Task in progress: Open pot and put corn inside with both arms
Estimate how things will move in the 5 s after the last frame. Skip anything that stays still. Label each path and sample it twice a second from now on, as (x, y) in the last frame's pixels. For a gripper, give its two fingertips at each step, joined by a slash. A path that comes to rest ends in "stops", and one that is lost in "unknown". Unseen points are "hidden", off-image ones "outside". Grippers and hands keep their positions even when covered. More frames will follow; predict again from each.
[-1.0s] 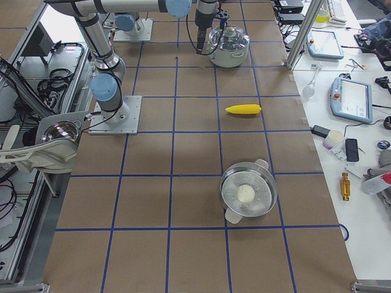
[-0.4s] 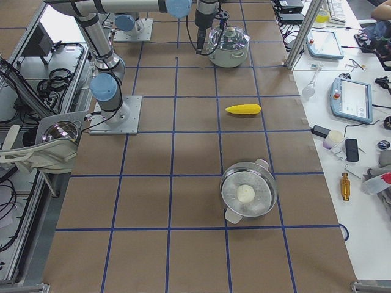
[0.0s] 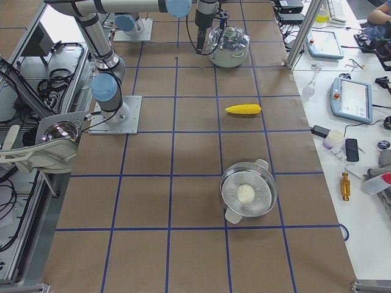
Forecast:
yellow corn cob: (244, 109) (244, 109) (244, 109) (244, 109) (244, 109) (244, 109) (244, 109) (245, 109) (247, 108) (249, 85) (244, 68)
glass pot lid: (229, 37) (229, 37) (229, 37) (229, 37) (229, 37) (230, 34) (231, 31) (229, 22) (224, 9) (219, 14) (217, 18)
right gripper: (199, 54)/(200, 47) (199, 53)/(200, 46) (201, 53)/(202, 46) (215, 63)/(215, 56) (229, 74)/(229, 66) (236, 90)/(235, 82) (242, 105)/(242, 98) (246, 114)/(246, 106) (247, 113)/(247, 106) (249, 90)/(248, 84) (243, 74)/(242, 67)
left gripper: outside outside outside outside outside outside outside (233, 25)/(233, 21) outside (219, 15)/(219, 11) (219, 16)/(218, 12)

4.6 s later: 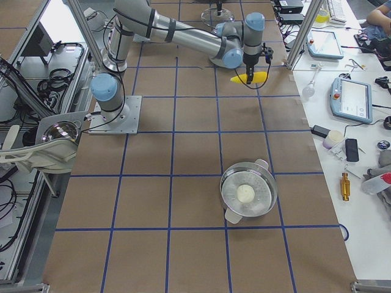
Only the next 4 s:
yellow corn cob: (250, 78) (242, 65) (233, 52) (225, 40) (226, 44) (227, 47) stops
right gripper: (249, 83)/(249, 76) (241, 70)/(240, 63) (232, 57)/(232, 51) (223, 44)/(223, 38) (223, 41)/(223, 35) (223, 39)/(223, 32) (222, 45)/(222, 38) (220, 50)/(220, 43) (219, 54)/(219, 46)

